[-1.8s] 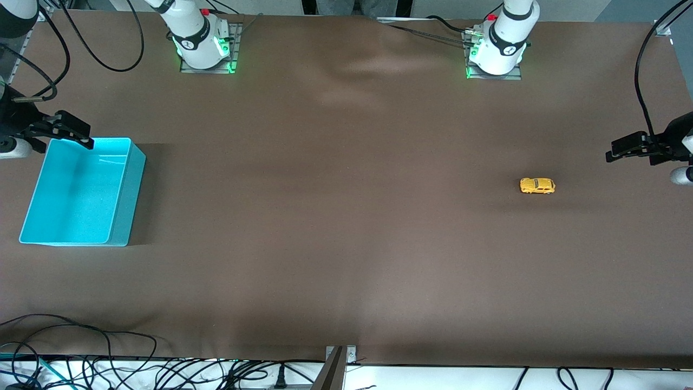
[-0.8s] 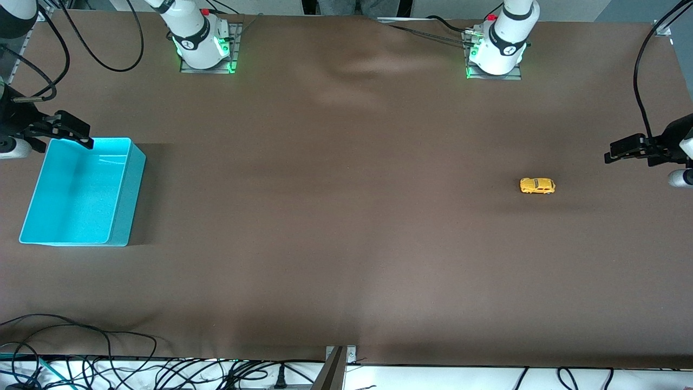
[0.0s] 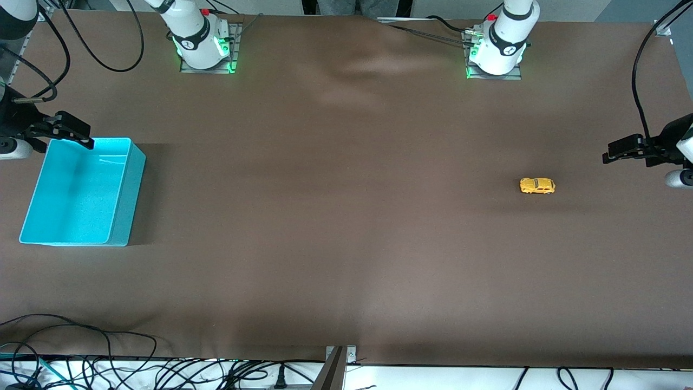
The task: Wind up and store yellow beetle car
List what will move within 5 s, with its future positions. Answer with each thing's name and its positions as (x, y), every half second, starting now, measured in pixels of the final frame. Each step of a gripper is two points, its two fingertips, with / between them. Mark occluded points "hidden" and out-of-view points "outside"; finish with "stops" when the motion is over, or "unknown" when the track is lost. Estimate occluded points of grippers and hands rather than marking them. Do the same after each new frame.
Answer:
robot's left gripper: (606, 159)/(646, 162) (604, 160)/(643, 163) (603, 160)/(642, 163) (602, 161)/(641, 163) (600, 170)/(635, 156) (599, 187)/(615, 155) (588, 201)/(588, 168) (567, 206)/(562, 175) (554, 207)/(547, 179) (546, 203)/(543, 177) (544, 202)/(541, 182)

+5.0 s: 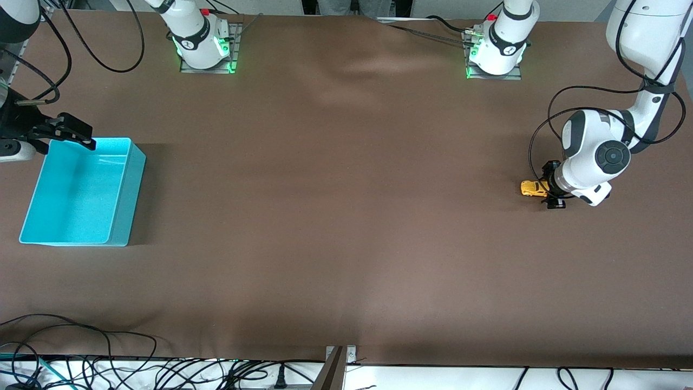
yellow beetle toy car: (538, 188) (526, 190) (514, 192) (509, 194) (528, 195) (546, 196) (557, 197) stops
robot's left gripper: (544, 202)/(541, 182) (543, 198)/(541, 185) (526, 201)/(523, 188) (509, 199)/(507, 187) (527, 200)/(525, 188) (553, 201)/(551, 189) (565, 202)/(563, 190) (567, 203)/(565, 190) (567, 203)/(565, 190) (567, 203)/(566, 190) (562, 212)/(561, 191)

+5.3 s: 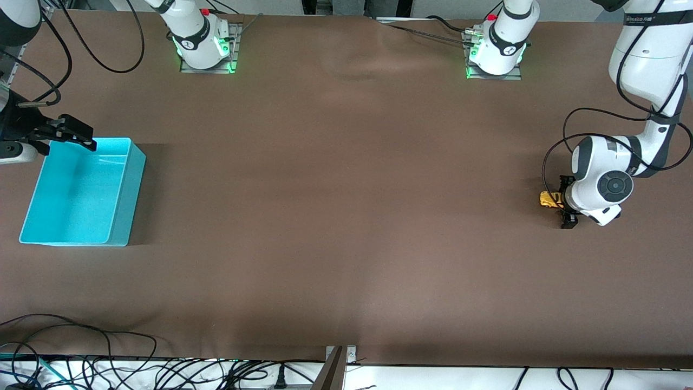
yellow beetle toy car: (557, 199) (554, 199) (467, 190) (378, 180) (234, 170) (168, 167) stops
robot's left gripper: (560, 214)/(559, 193) (561, 215)/(560, 193) (564, 221)/(562, 194) (583, 228)/(579, 201) (609, 230)/(603, 198) (640, 240)/(629, 204) (649, 242)/(636, 203) (635, 233)/(649, 202) (613, 191)/(652, 180) (588, 184)/(628, 178) (595, 183)/(635, 180)
robot's right gripper: (50, 150)/(92, 147) (50, 151)/(92, 147) (50, 151)/(92, 147) (50, 151)/(93, 147) (51, 151)/(94, 147) (50, 151)/(93, 147) (71, 163)/(110, 157) (126, 173)/(155, 154) (153, 173)/(169, 146) (148, 170)/(156, 143) (155, 174)/(160, 150)

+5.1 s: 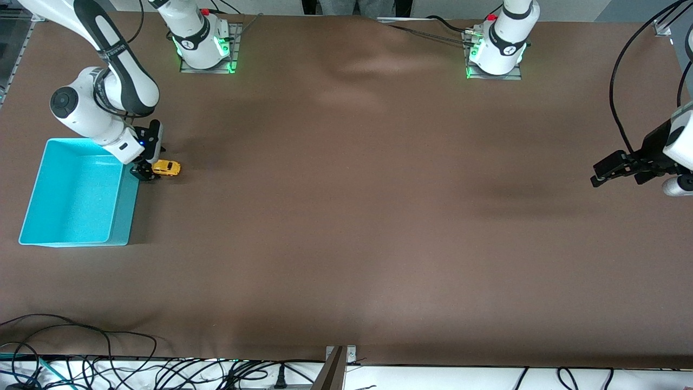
yellow beetle toy car: (162, 167) (163, 167) (160, 163) (150, 144) (123, 143) (87, 147) (74, 158) (82, 169) stops
robot's right gripper: (156, 176)/(161, 151) (160, 173)/(162, 160) (157, 167)/(158, 155) (147, 150)/(147, 137) (130, 149)/(128, 135) (86, 151)/(80, 139) (74, 162)/(67, 151) (86, 172)/(78, 162) (86, 174)/(79, 165) (82, 178)/(69, 156) (76, 178)/(67, 148)

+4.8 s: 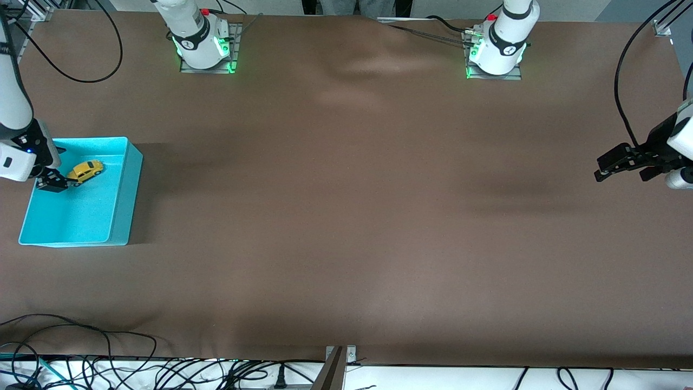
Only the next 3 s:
robot's right gripper: (75, 180)/(64, 152) (86, 175)/(83, 141) (98, 148)/(120, 115) (107, 142)/(145, 122) (90, 135)/(132, 130) (64, 137)/(108, 134) (57, 137)/(102, 136)

